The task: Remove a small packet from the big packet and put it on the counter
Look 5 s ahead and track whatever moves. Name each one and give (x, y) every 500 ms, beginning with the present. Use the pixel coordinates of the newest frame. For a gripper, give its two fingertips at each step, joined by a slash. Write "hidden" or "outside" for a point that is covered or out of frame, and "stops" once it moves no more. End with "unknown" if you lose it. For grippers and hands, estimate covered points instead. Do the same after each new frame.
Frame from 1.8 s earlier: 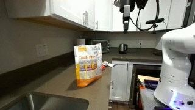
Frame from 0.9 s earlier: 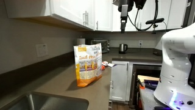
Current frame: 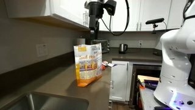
gripper: (96, 39)/(93, 39) (90, 43)/(85, 43) (91, 42)/(85, 43) (92, 42)/(84, 44) (92, 43)/(84, 45) (94, 44)/(85, 47) (94, 45)/(84, 48) (91, 41)/(81, 43) (95, 49)/(85, 53) (96, 59)/(86, 62) (95, 61)/(85, 64)

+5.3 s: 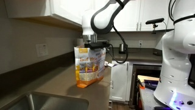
large white and orange trail mix bag: (90, 67) (91, 69) (92, 71) (90, 71) (88, 71) (87, 71) (86, 72) (86, 70) (87, 69) (86, 68) (84, 68)
gripper: (96, 66)/(86, 70) (98, 77)/(87, 80) (97, 83)/(89, 87) (93, 79)/(90, 81) (92, 72)/(86, 77) (95, 73)/(88, 80) (94, 76)/(89, 82) (93, 72)/(91, 74) (91, 61)/(90, 61) (90, 57)/(89, 57) (90, 47)/(89, 47)

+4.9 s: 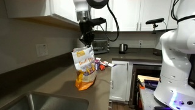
small purple and white snack packet: (87, 52) (86, 44) (84, 38) (86, 37) (88, 36) (90, 38) (92, 49) (94, 59) (97, 66) (102, 73) (103, 73)
gripper: (90, 49)/(90, 49) (89, 41)/(88, 41) (87, 35)/(87, 35) (88, 27)/(87, 27) (90, 28)/(89, 28) (94, 34)/(93, 34) (95, 46)/(94, 46) (97, 55)/(97, 55) (99, 62)/(99, 62) (100, 59)/(97, 61) (103, 45)/(97, 49)

